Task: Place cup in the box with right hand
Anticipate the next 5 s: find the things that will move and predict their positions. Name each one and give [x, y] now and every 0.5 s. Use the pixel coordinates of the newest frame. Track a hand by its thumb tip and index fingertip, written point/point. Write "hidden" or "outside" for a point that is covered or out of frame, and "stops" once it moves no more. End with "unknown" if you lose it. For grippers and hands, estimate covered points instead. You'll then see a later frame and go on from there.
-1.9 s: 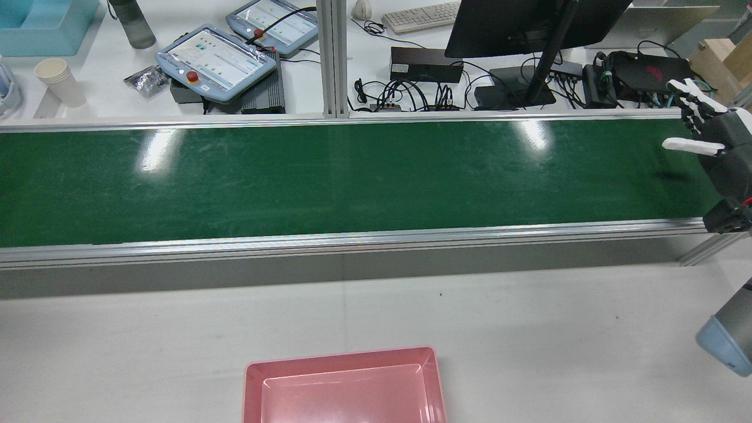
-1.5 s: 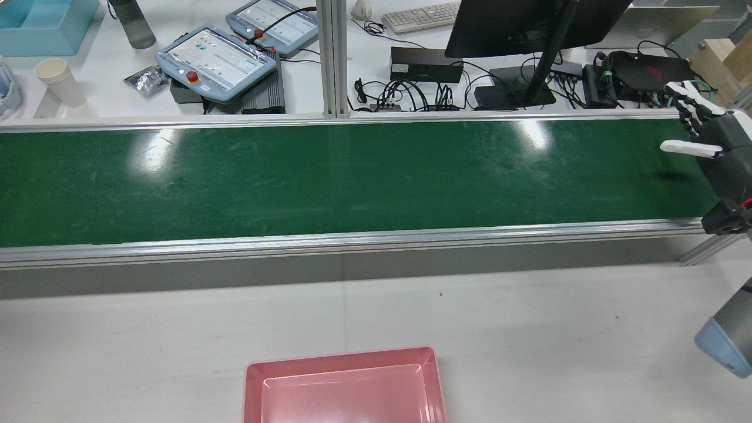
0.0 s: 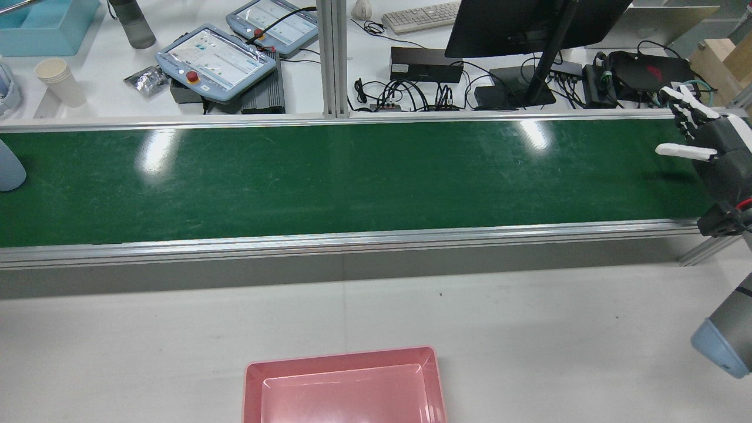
blue plastic cup: [4, 163] [26, 156] [62, 154] [101, 152] [140, 151] [177, 150] [214, 149] [251, 147] [288, 147] [325, 146] [364, 145]
right robot hand: [657, 149]/[663, 89] [653, 149]/[659, 89] [647, 148]/[651, 88] [627, 152]/[631, 90] [593, 152]/[602, 87] [574, 152]/[586, 86] stops

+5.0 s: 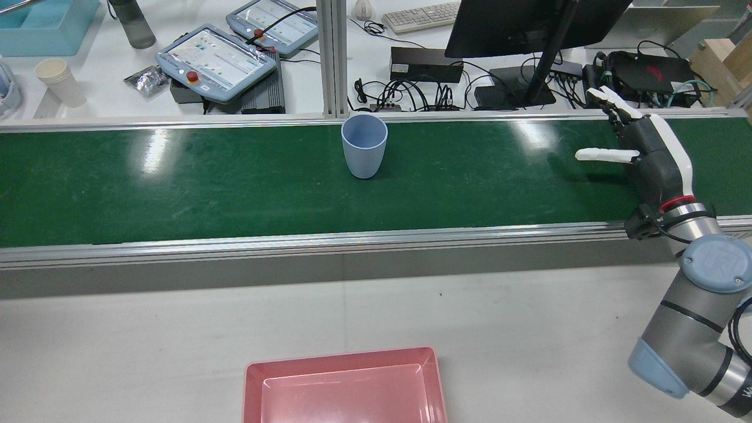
blue plastic cup: [364, 145] [399, 144] [435, 143] [471, 142] [507, 141] [539, 141] [571, 139] [593, 131] [616, 123] [595, 140] [493, 205]
right robot hand: [576, 154]/[589, 89] [575, 155]/[588, 90] [574, 154]/[587, 90] [570, 156]/[582, 92] [565, 161]/[577, 96] [563, 162]/[575, 98] [564, 161]/[575, 97] [578, 145]/[584, 95] [591, 129]/[592, 92] [565, 147]/[560, 114] [463, 226]/[451, 180]

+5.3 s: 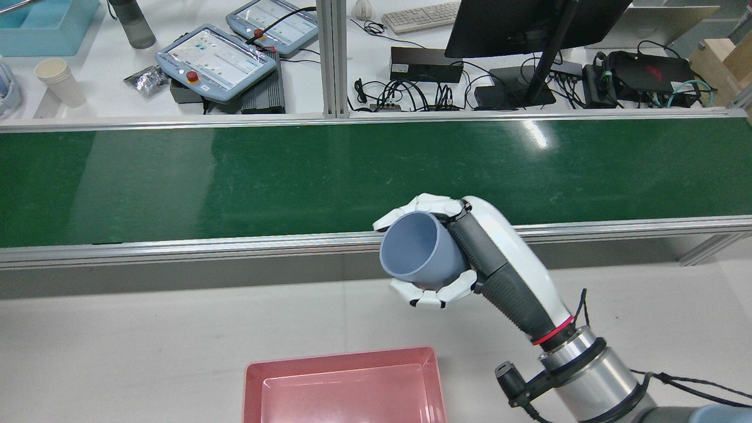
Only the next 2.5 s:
blue plastic cup: [422, 250] [360, 338] [344, 381] [298, 408] [291, 417] [290, 418]
right robot hand: [391, 282]/[375, 227] [331, 373]/[313, 302] [328, 411]/[297, 308] [348, 419]/[301, 289] [400, 330]/[364, 201] [517, 196]/[491, 94]

